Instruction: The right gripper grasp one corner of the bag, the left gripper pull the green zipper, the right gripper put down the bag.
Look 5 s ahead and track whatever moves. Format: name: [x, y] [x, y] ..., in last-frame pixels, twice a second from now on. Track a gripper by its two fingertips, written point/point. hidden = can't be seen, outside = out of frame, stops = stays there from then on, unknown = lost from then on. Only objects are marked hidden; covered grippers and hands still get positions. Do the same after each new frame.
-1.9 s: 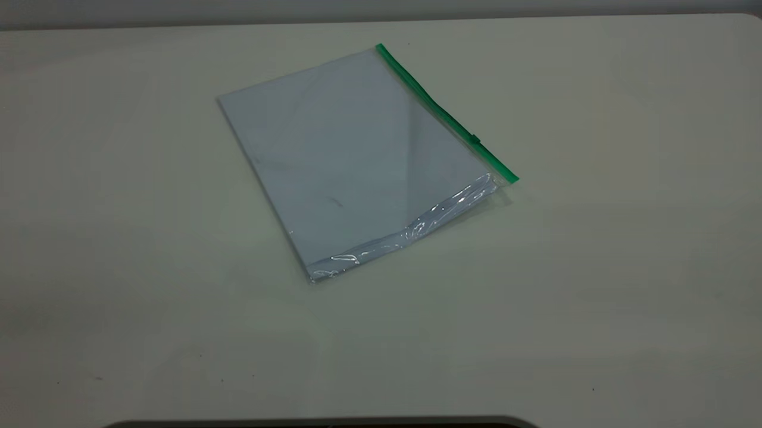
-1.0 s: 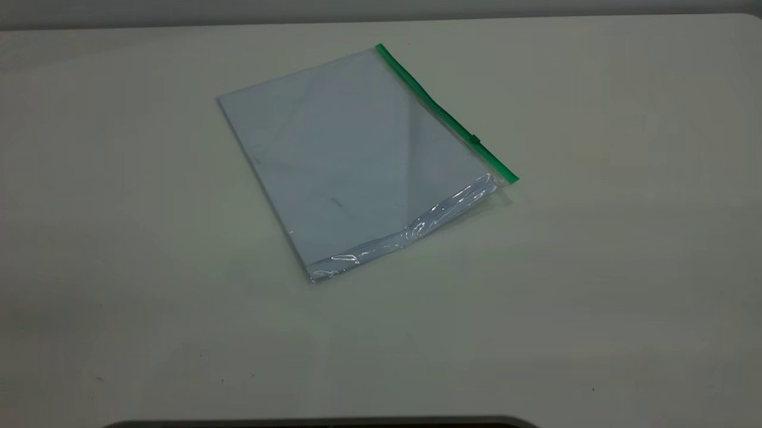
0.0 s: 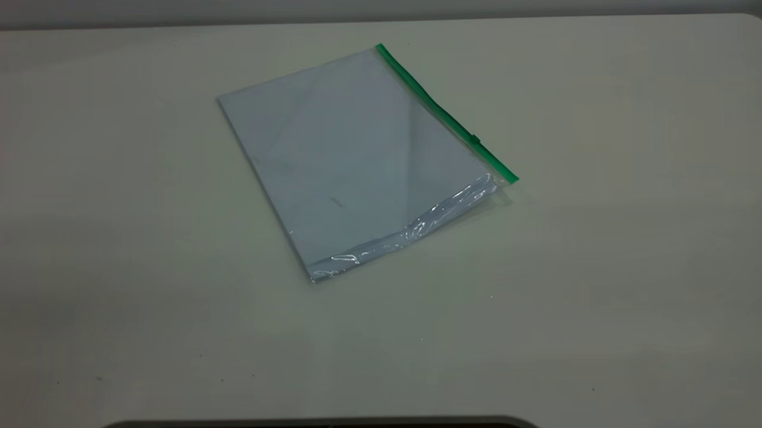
clear bag with green zipper: [358, 158] [358, 158] [358, 158] [358, 158] [358, 158] [357, 158] [356, 157] [374, 186] [365, 177] [340, 160] [333, 166]
robot's left gripper: outside outside outside outside outside outside outside outside outside outside [387, 42]/[395, 60]
robot's right gripper: outside outside [605, 104]/[648, 107] [507, 139]/[538, 155] [506, 171]/[529, 189] [455, 173]/[477, 193] [461, 178]/[472, 187] [471, 181]/[473, 182] [505, 124]/[506, 124] [441, 100]/[442, 98] [440, 108]/[442, 107]

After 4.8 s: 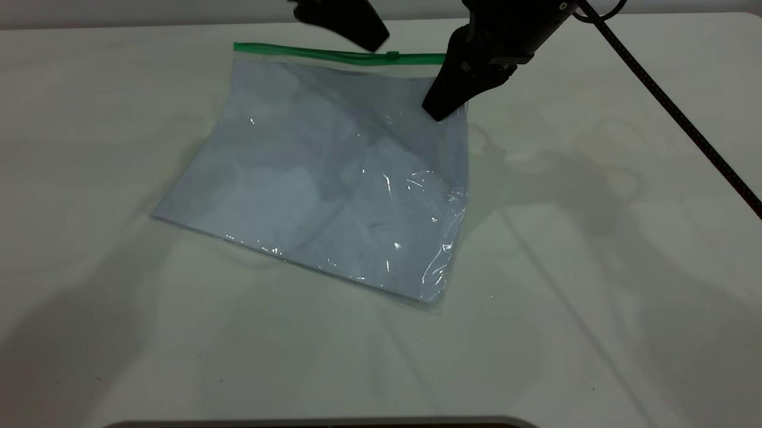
clear bag with green zipper: [332, 165] [334, 167] [335, 168] [335, 169] [335, 170] [335, 171] [346, 168] [364, 161] [384, 153] [391, 148] [392, 144]
robot's left gripper: [373, 20]/[383, 36] [396, 44]/[404, 60] [396, 42]/[403, 56] [397, 39]/[403, 56] [408, 35]/[414, 52] [410, 48]/[414, 61] [409, 55]/[410, 57] [405, 43]/[407, 46] [391, 38]/[392, 41] [316, 57]/[318, 59] [233, 69]/[234, 72]
robot's right gripper: [440, 107]/[441, 106] [442, 109]/[443, 108] [442, 109]/[443, 108] [441, 111]/[443, 110] [441, 112]/[442, 111] [442, 113]/[443, 112] [448, 107]/[449, 106] [475, 81]/[476, 80] [494, 64]/[495, 63] [503, 46]/[504, 46] [503, 38]/[504, 37]

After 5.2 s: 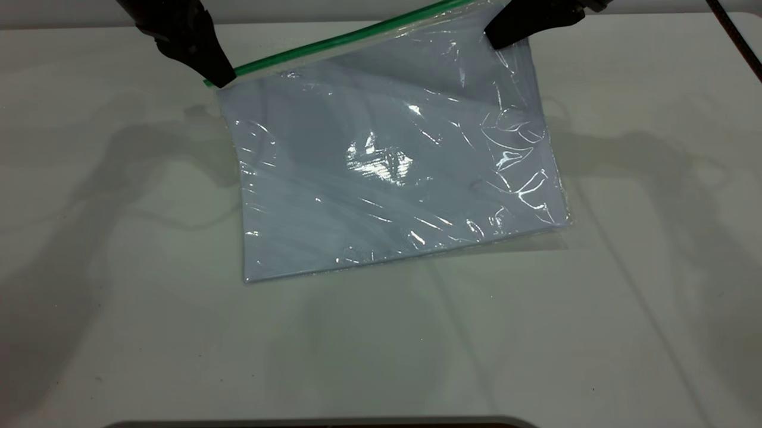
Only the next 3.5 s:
clear bag with green zipper: [392, 141] [420, 169] stops
robot's left gripper: [224, 71]/[225, 74] outside outside outside outside outside outside outside
robot's right gripper: [503, 36]/[504, 36] [509, 38]/[527, 25] outside outside outside outside outside outside

